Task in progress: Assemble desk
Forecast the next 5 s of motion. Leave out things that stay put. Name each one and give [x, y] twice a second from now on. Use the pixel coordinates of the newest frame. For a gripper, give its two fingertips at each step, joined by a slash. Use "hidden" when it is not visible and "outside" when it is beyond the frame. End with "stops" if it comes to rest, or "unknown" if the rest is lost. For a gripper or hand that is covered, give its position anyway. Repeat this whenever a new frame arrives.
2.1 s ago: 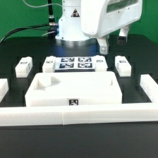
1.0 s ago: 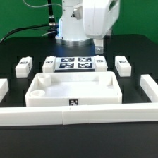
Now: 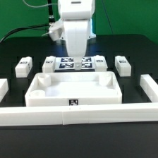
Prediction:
white desk top: [74, 89] [73, 90] [73, 91] [72, 91] [93, 93] [104, 93] stops
gripper: [78, 66]/[78, 58] [72, 81]/[74, 72] [73, 77]/[73, 76] [73, 77]/[73, 76] [86, 80]/[85, 79] [99, 79]/[99, 79] [99, 82]/[97, 76] [100, 84]/[97, 74] [101, 77]/[102, 68] [116, 70]/[126, 62] [117, 69]/[133, 62]

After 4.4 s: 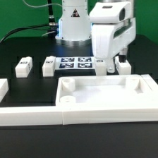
white desk leg: [123, 66] [123, 66] [123, 66] [123, 66] [123, 66] [123, 66] [123, 66] [123, 66] [125, 66] [127, 60] [128, 47]
gripper: [112, 71]/[120, 62] [117, 69]/[132, 62] [119, 67]/[142, 63] [118, 65]/[141, 62] [118, 66]/[140, 63] [118, 66]/[140, 63] [117, 67]/[139, 65] [118, 69]/[138, 67] [123, 69]/[132, 68] [124, 68]/[133, 67] [125, 44]/[135, 42]

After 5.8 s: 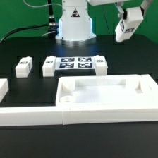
white desk leg: [129, 24] [135, 32] [141, 39] [145, 49] [146, 63] [151, 68] [151, 66] [150, 66] [151, 68] [152, 69] [151, 69]
gripper: [125, 19]/[137, 16] [129, 27]/[142, 25] [138, 22]/[151, 20] [140, 31]/[153, 29] [138, 46]/[152, 44] [147, 51]/outside [147, 48]/outside [146, 48]/outside [146, 51]/outside [148, 51]/outside [144, 54]/[157, 52]

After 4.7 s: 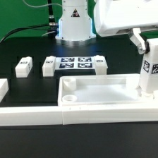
white desk leg: [152, 69] [151, 70] [150, 71] [150, 71] [150, 71] [150, 71] [150, 71] [149, 71] [147, 71] stops
gripper: [147, 51]/outside [146, 54]/outside [146, 54]/outside [138, 55]/outside [138, 55]/outside [135, 57]/outside [136, 60]/outside [142, 58]/[156, 55] [139, 57]/[155, 56] [144, 58]/[156, 59] [146, 58]/[156, 60]

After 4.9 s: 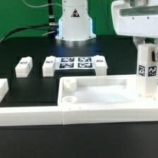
gripper: [146, 58]/[156, 60] [136, 58]/outside [135, 59]/outside [141, 60]/outside [142, 59]/[157, 58] [147, 59]/[157, 61] [134, 59]/outside [134, 61]/outside [142, 61]/outside [142, 60]/[157, 60] [146, 59]/[156, 62]

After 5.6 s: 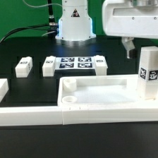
gripper: [135, 59]/outside [130, 62]/outside [138, 63]/outside [143, 62]/outside [144, 61]/[155, 64] [149, 60]/[156, 64] [140, 60]/outside [134, 63]/outside [141, 63]/outside [142, 63]/[157, 64] [146, 61]/[154, 65]

